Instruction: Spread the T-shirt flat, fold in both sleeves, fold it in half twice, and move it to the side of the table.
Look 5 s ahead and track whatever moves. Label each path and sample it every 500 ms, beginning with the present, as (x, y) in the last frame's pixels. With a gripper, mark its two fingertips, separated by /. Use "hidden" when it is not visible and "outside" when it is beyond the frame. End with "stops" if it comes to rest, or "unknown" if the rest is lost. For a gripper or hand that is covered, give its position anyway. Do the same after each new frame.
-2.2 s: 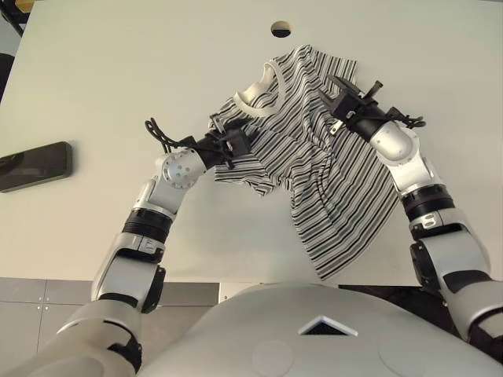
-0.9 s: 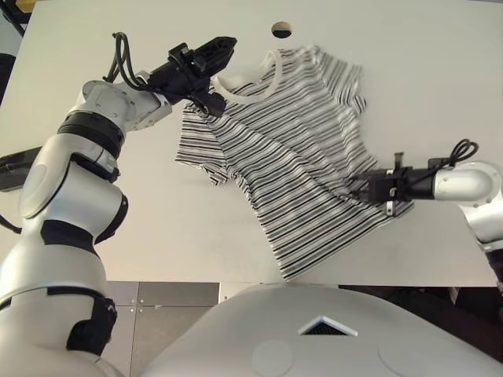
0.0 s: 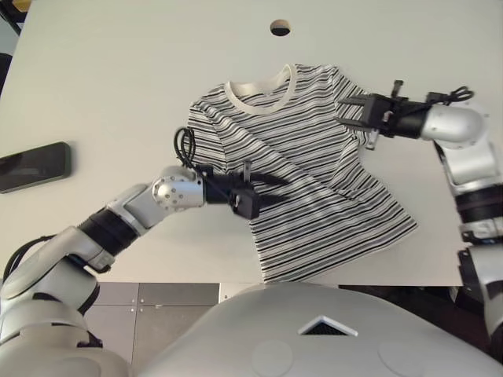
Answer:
striped T-shirt: (298, 171) (293, 168) (284, 163) (280, 167) (276, 169) stops
left gripper: (290, 182)/(289, 199) (261, 204)/(259, 217) (238, 185)/(236, 199) (234, 188)/(233, 201) (224, 175)/(226, 189) (197, 137)/(205, 151) (173, 112)/(184, 123) (173, 117)/(179, 124) (175, 117)/(176, 121) (180, 104)/(181, 107) (183, 109)/(184, 112)
right gripper: (338, 101)/(334, 119) (335, 74)/(329, 90) (351, 83)/(346, 96) (364, 37)/(354, 52) (369, 9)/(356, 27) (364, 14)/(351, 32) (361, 23)/(349, 40) (356, 27)/(345, 44) (352, 30)/(341, 48) stops

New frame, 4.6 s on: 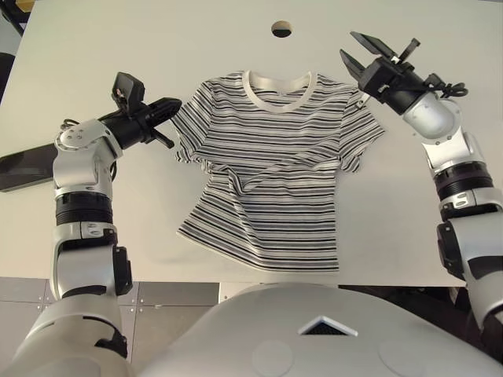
left gripper: (181, 101)/(182, 104) (184, 110)/(185, 114) (185, 117)/(186, 121) (180, 114)/(180, 117) (180, 109)/(181, 113) (190, 92)/(191, 96) (233, 104)/(234, 108) (264, 119)/(265, 123) (268, 108)/(272, 112) (266, 92)/(276, 96) (264, 77)/(277, 81)
right gripper: (351, 31)/(340, 50) (349, 32)/(339, 50) (348, 33)/(338, 51) (346, 35)/(336, 52) (345, 37)/(335, 54) (344, 38)/(333, 56) (341, 40)/(331, 57) (342, 42)/(332, 59) (352, 69)/(345, 83) (365, 102)/(360, 113) (375, 127)/(373, 135)

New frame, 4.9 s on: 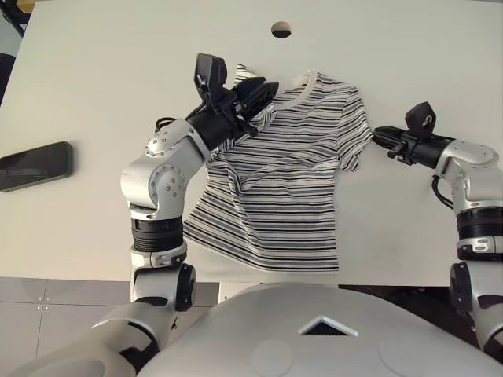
left gripper: (265, 79)/(278, 82) (259, 72)/(273, 75) (254, 66)/(267, 69) (252, 65)/(265, 67) (249, 63)/(262, 64) (247, 61)/(260, 63) (245, 61)/(259, 63) stops
right gripper: (375, 129)/(372, 137) (378, 117)/(376, 123) (371, 107)/(371, 111) (326, 99)/(325, 103) (332, 90)/(325, 96) (376, 99)/(358, 110) (387, 105)/(367, 116) (377, 115)/(365, 123) (364, 122)/(361, 126) (354, 109)/(352, 113) (306, 97)/(304, 101)

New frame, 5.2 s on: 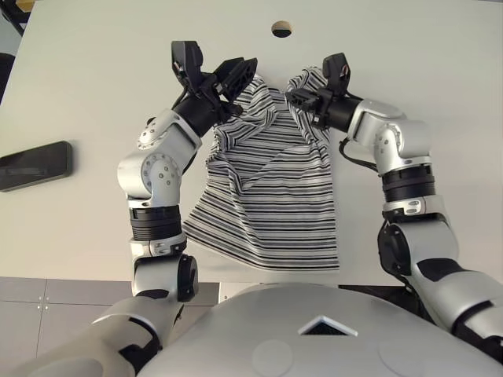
striped T-shirt: (272, 174) (271, 175) (271, 175) (271, 175) (271, 176) (276, 192) stops
left gripper: (244, 57)/(257, 59) (242, 56)/(255, 57) (239, 57)/(252, 58) (219, 180)/(224, 199) (207, 221)/(207, 239) (220, 263)/(217, 281) (200, 216)/(199, 238) (178, 184)/(177, 210) (186, 228)/(179, 251) (216, 239)/(211, 260) (219, 243)/(213, 254)
right gripper: (287, 93)/(285, 96) (276, 96)/(273, 100) (295, 57)/(287, 61) (322, 150)/(319, 164) (321, 215)/(320, 227) (346, 220)/(346, 232) (362, 213)/(362, 230) (376, 216)/(376, 240) (356, 239)/(360, 262) (344, 245)/(350, 266) (341, 253)/(346, 261)

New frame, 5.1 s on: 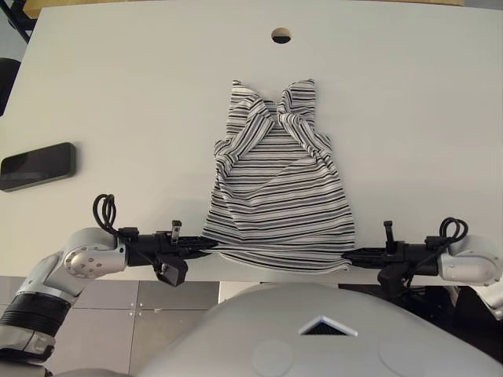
striped T-shirt: (277, 188) (279, 193) (282, 175) (282, 165) (282, 158) (281, 151) (281, 151) (279, 153) (277, 155) (267, 146) (266, 151)
left gripper: (219, 243)/(212, 252) (223, 254)/(222, 262) (219, 178)/(220, 187) (208, 137)/(212, 145) (195, 105)/(203, 111) (183, 72)/(193, 78) (245, 100)/(250, 118) (245, 156)/(244, 169) (255, 114)/(256, 120) (277, 79)/(273, 90) (268, 151)/(263, 163)
right gripper: (341, 254)/(346, 260) (369, 238)/(369, 247) (365, 177)/(364, 184) (361, 136)/(366, 138) (358, 99)/(369, 97) (355, 62)/(372, 56) (309, 107)/(303, 130) (306, 163)/(305, 183) (273, 199)/(277, 220) (264, 151)/(265, 177) (260, 109)/(258, 134)

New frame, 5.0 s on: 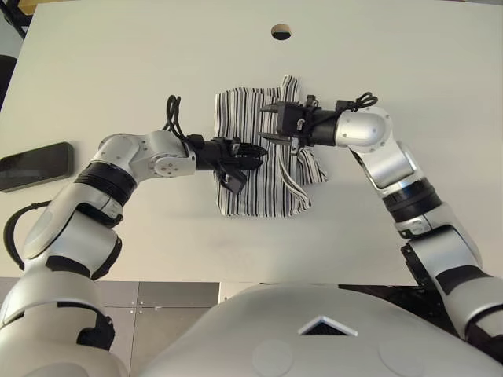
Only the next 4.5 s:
striped T-shirt: (266, 151) (272, 159) (273, 161) (274, 163) (277, 164) (280, 164) stops
left gripper: (268, 151)/(263, 163) (276, 162)/(271, 173) (278, 163)/(273, 174) (280, 163)/(274, 174) (283, 165)/(277, 175) (282, 165)/(277, 175) (282, 165)/(278, 175) (277, 167)/(272, 179) (246, 180)/(243, 199) (222, 189)/(220, 214)
right gripper: (260, 109)/(258, 134) (296, 123)/(297, 143) (286, 132)/(288, 153) (277, 142)/(278, 163) (311, 144)/(316, 158) (346, 119)/(352, 133) (299, 101)/(303, 120) (344, 106)/(348, 122) (352, 135)/(352, 158) (358, 158)/(356, 188)

